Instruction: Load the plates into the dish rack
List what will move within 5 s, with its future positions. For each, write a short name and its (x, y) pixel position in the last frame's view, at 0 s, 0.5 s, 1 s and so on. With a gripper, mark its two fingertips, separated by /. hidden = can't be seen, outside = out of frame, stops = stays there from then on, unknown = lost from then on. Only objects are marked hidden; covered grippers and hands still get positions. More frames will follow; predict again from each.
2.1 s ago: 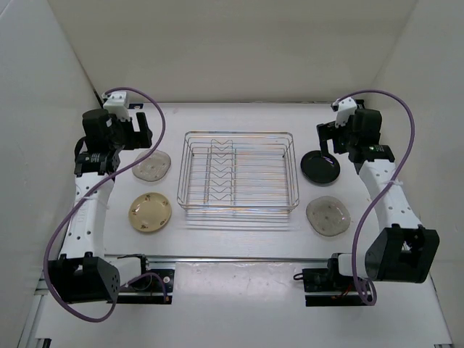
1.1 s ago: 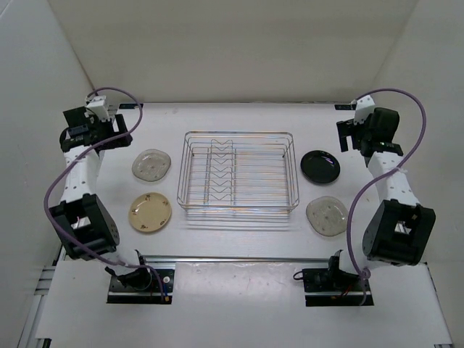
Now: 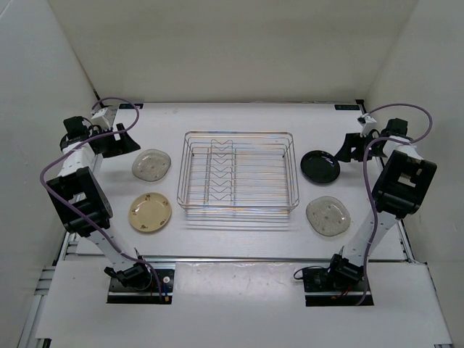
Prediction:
black round plate: (320, 167) (320, 167) (320, 167) (320, 167) (320, 167) (320, 167) (321, 168) (321, 172) (323, 168) (326, 138) hidden
robot's right gripper: (335, 157)/(349, 156) (333, 165)/(343, 164) (333, 168)/(340, 168) (334, 169)/(339, 169) (337, 170)/(339, 170) (337, 170)/(339, 170) (336, 170)/(339, 170) (337, 169)/(337, 169) (338, 168)/(338, 168) (344, 130)/(344, 130) (342, 77)/(342, 77)

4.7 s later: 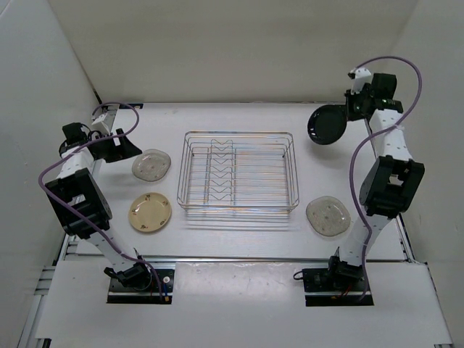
black round plate: (327, 124) hidden (240, 111) (234, 114) (225, 123) (221, 128) (221, 128) (222, 129) (220, 132) (219, 139) (218, 145)
robot's left gripper: (127, 155)/(141, 151) (128, 155)/(142, 152) (127, 154)/(141, 152) (126, 156)/(140, 154) (125, 156)/(140, 154) (124, 159)/(138, 157) (124, 159)/(138, 157) stops
robot's right gripper: (344, 114)/(344, 114) (328, 64)/(328, 64) (253, 82)/(253, 82) (237, 102)/(237, 102) (223, 112)/(223, 112) (218, 117)/(218, 117) (222, 115)/(222, 115) (222, 117)/(222, 117) (221, 121)/(221, 121) (219, 128)/(219, 128) (218, 133)/(218, 133)

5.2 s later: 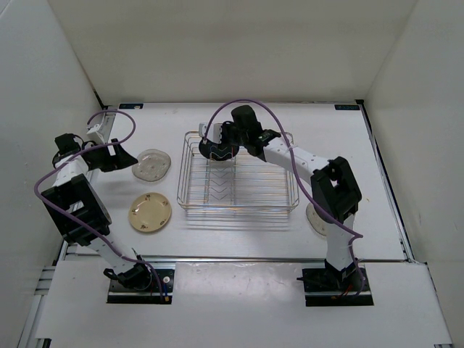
clear glass plate: (152, 165) (152, 165) (152, 165) (152, 165) (152, 165) (152, 165) (156, 166) (155, 166) (142, 136) (157, 123) (181, 116)
robot's left gripper: (123, 163)/(137, 160) (124, 164)/(137, 161) (124, 164)/(137, 162) (127, 161)/(141, 158) (128, 170)/(140, 166) (132, 169)/(142, 166) (140, 169)/(142, 168) (141, 168)/(141, 168) (121, 132)/(122, 132) (137, 111)/(137, 111) (167, 106)/(167, 106)
robot's right gripper: (219, 133)/(219, 133) (220, 136)/(220, 135) (223, 140)/(223, 132) (231, 121)/(232, 110) (249, 109)/(252, 98) (259, 104)/(263, 93) (266, 101)/(271, 90) (270, 107)/(276, 95) (293, 125)/(304, 106) (320, 142)/(337, 124) (340, 162)/(360, 152)

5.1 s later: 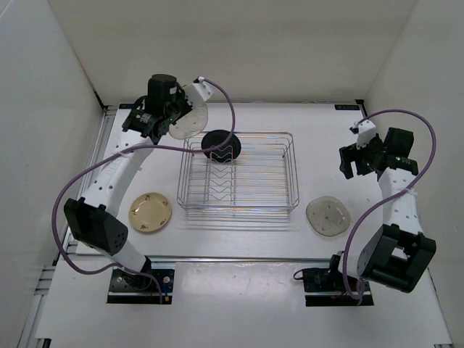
clear glass plate: (187, 114) (209, 131) (217, 143) (220, 147) (222, 146) (222, 143) (221, 144) (221, 147) (220, 149) stops
robot's left gripper: (177, 103)/(177, 103) (200, 112)/(200, 112) (213, 120)/(213, 120) (220, 126)/(220, 126) (225, 127)/(225, 127) (225, 121)/(225, 122) (226, 125)/(226, 125) (223, 132)/(223, 132) (223, 137)/(223, 137) (223, 140)/(223, 140) (222, 137)/(223, 146)
robot's right gripper: (341, 167)/(361, 159) (339, 172)/(358, 166) (340, 172)/(359, 168) (341, 175)/(360, 172) (339, 177)/(358, 174) (339, 177)/(357, 174) (339, 177)/(358, 174) (341, 176)/(359, 174) (339, 180)/(357, 178) (338, 190)/(354, 188) (336, 203)/(352, 199)

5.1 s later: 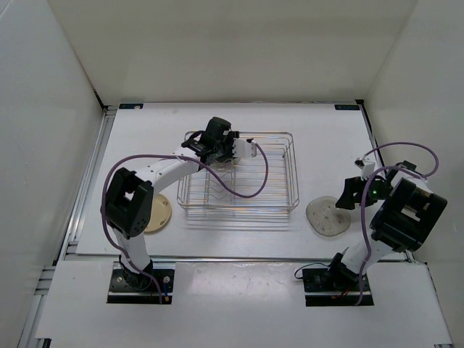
clear glass plate: (328, 216) (328, 216) (328, 216) (326, 218) (322, 221) (320, 221) (320, 221) (320, 221) (320, 221) (320, 224) (320, 226)
robot's left gripper: (222, 136)/(222, 147) (219, 128)/(221, 146) (214, 117)/(217, 138) (206, 110)/(211, 132) (195, 104)/(202, 126) (172, 99)/(183, 121) (128, 124)/(147, 140) (118, 128)/(140, 141) stops
robot's right gripper: (337, 205)/(351, 200) (337, 210)/(350, 204) (336, 213)/(347, 206) (333, 217)/(341, 211) (337, 215)/(339, 213) (338, 214)/(340, 212) (337, 209)/(340, 207) (334, 208)/(337, 206) (333, 211)/(337, 208) (328, 214)/(330, 212) (329, 214)/(329, 214)

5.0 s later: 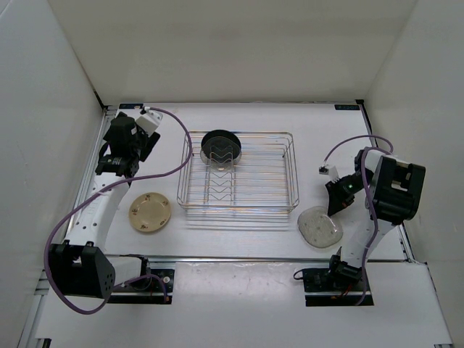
clear glass plate: (320, 227) (335, 192) (354, 120) (312, 87) (258, 112) (228, 133) (220, 137) (218, 136) (218, 141) (218, 148) (220, 151)
robot's left gripper: (117, 131)/(139, 144) (115, 130)/(138, 142) (106, 163)/(129, 171) (91, 193)/(115, 194) (108, 198)/(129, 198) (111, 203)/(130, 202) (109, 197)/(127, 196) (109, 197)/(127, 196) (109, 196)/(127, 196) (110, 198)/(127, 197) (114, 205)/(130, 203)
robot's right gripper: (329, 214)/(329, 214) (345, 184)/(345, 184) (391, 88)/(391, 88) (326, 65)/(326, 65) (264, 103)/(264, 103) (231, 117)/(231, 117) (225, 121)/(225, 121) (223, 118)/(223, 118) (224, 131)/(224, 131) (224, 134)/(224, 134) (226, 139)/(226, 139)

